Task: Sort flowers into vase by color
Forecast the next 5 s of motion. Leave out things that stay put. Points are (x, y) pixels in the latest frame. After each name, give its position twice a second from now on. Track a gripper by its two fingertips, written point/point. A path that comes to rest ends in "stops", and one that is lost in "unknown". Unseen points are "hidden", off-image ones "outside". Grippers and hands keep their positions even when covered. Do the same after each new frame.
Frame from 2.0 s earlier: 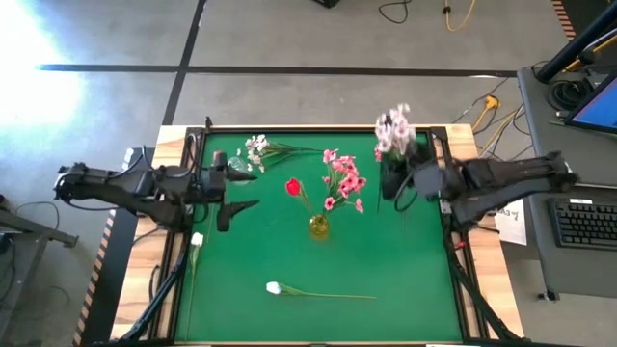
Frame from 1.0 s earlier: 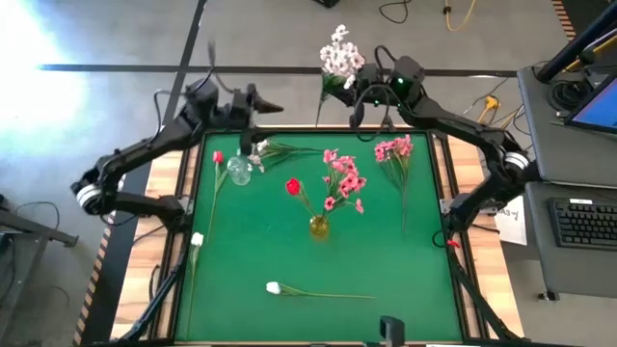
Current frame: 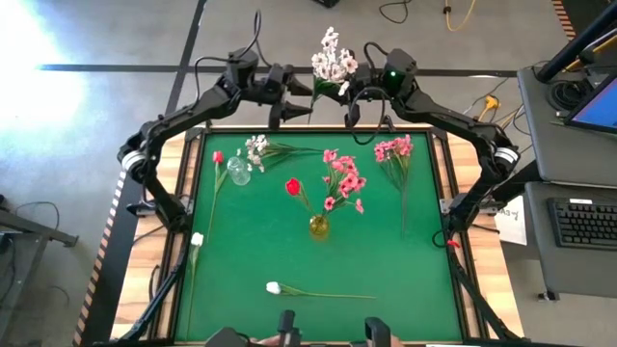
white blossom bunch: (331, 69) (328, 66) (324, 64) (283, 73) (248, 85) (233, 99) (224, 104) (224, 107) (225, 118) (230, 130) (233, 131)
robot's left gripper: (315, 95)/(312, 111) (316, 94)/(316, 101) (312, 97)/(312, 97) (276, 105)/(276, 105) (248, 121)/(248, 121) (238, 129)/(238, 129) (230, 131)/(230, 131) (230, 135)/(230, 135) (228, 139)/(230, 141) (221, 147)/(227, 152) (211, 143)/(217, 146)
robot's right gripper: (317, 89)/(317, 88) (315, 87)/(315, 86) (317, 87)/(317, 79) (324, 97)/(324, 87) (324, 103)/(325, 93) (324, 106)/(325, 96) (324, 107)/(325, 96) (324, 107)/(325, 97) (324, 107)/(325, 97) (324, 107)/(325, 97) (326, 107)/(329, 100)

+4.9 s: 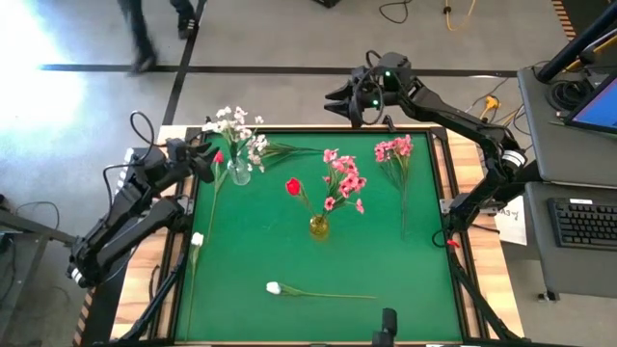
pink blossom bunch: (395, 162) (395, 162) (395, 162) (395, 162) (395, 162) (395, 162) (395, 161) (389, 154) (386, 114) (392, 96) (403, 122)
robot's left gripper: (212, 144)/(218, 148) (207, 146)/(213, 150) (212, 161)/(214, 166) (219, 171)/(219, 178) stops
robot's right gripper: (325, 107)/(326, 98) (356, 127)/(365, 123) (384, 161)/(395, 157) (385, 174)/(398, 170) (387, 179)/(404, 175) (394, 188)/(411, 183) (394, 188)/(404, 185) (396, 182)/(396, 182) (382, 142)/(382, 142) (379, 130)/(379, 130) (368, 152)/(368, 152)

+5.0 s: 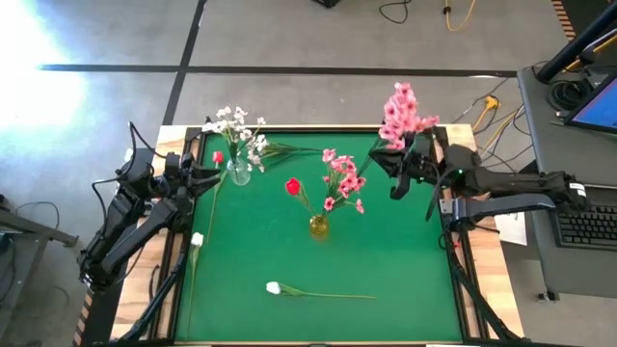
pink blossom bunch: (403, 122) (395, 138) (409, 142) (405, 169) (389, 214) (325, 204) (286, 197) (286, 191) (290, 182) stops
robot's left gripper: (221, 172)/(220, 180) (216, 166)/(214, 175) (227, 158)/(223, 168) (240, 188)/(237, 199) (243, 207)/(240, 219) stops
robot's right gripper: (368, 152)/(368, 152) (366, 164)/(366, 164) (373, 164)/(373, 164) (376, 201)/(376, 201) (359, 230)/(359, 230) (311, 218)/(311, 217) (302, 199)/(302, 199) (305, 198)/(305, 198) (306, 193)/(306, 193) stops

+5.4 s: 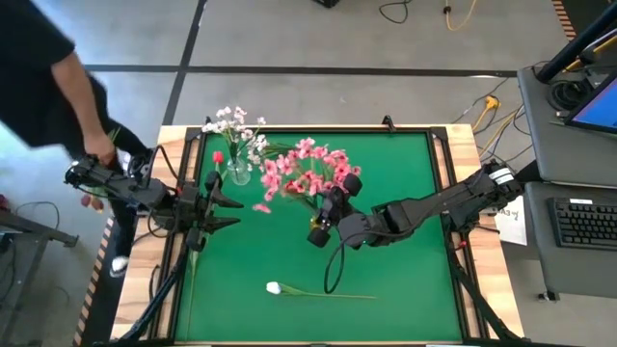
robot's left gripper: (243, 208)/(240, 221) (243, 209)/(240, 221) (246, 207)/(244, 218) (235, 217)/(236, 225) (223, 219)/(229, 224) (220, 219)/(227, 224) (218, 213)/(228, 217) (217, 210)/(226, 214) (210, 230)/(219, 235) (208, 260)/(217, 265) (192, 273)/(202, 275)
robot's right gripper: (307, 199)/(312, 191) (307, 204)/(316, 190) (317, 215)/(325, 197) (321, 225)/(326, 204) (321, 224)/(326, 204) (323, 223)/(327, 203) (323, 223)/(328, 202) (323, 228)/(327, 206) stops

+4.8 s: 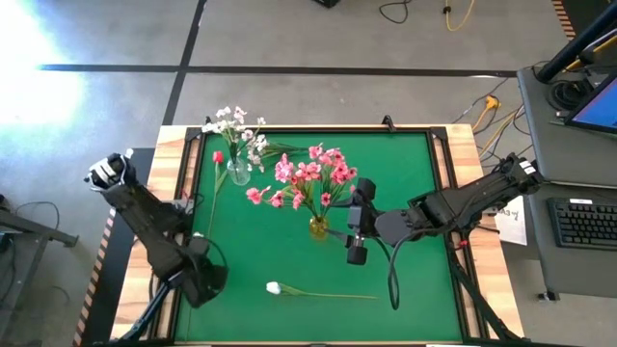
white tulip: (194, 267) (194, 267) (194, 267) (202, 267) (213, 274) (226, 257) (238, 238) (242, 250) (272, 234) (230, 192) (206, 149)
robot's left gripper: (195, 274)/(205, 277) (185, 272)/(196, 275) (192, 273)/(201, 276) (199, 274)/(200, 274) (209, 283)/(209, 283) (220, 275)/(220, 275) (231, 260)/(231, 260) (244, 249)/(244, 250) (271, 228)/(271, 228) (245, 192)/(245, 192) (213, 141)/(213, 141)

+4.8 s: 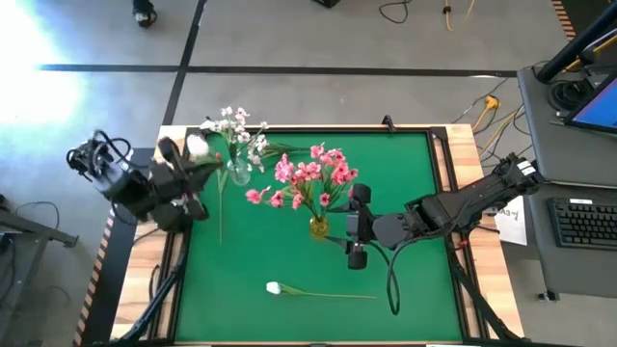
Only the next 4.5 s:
white tulip: (204, 154) (209, 142) (214, 129) (219, 117) (220, 117) (222, 121) (224, 125) (226, 129) (225, 129) (231, 141)
robot's left gripper: (221, 159)/(221, 159) (209, 129)/(209, 129) (218, 125)/(218, 125) (225, 124)/(225, 124) (225, 124)/(225, 124) (226, 130)/(226, 130) (227, 134)/(227, 134) (231, 139)/(231, 139) (229, 137)/(229, 137) (226, 137)/(232, 142)

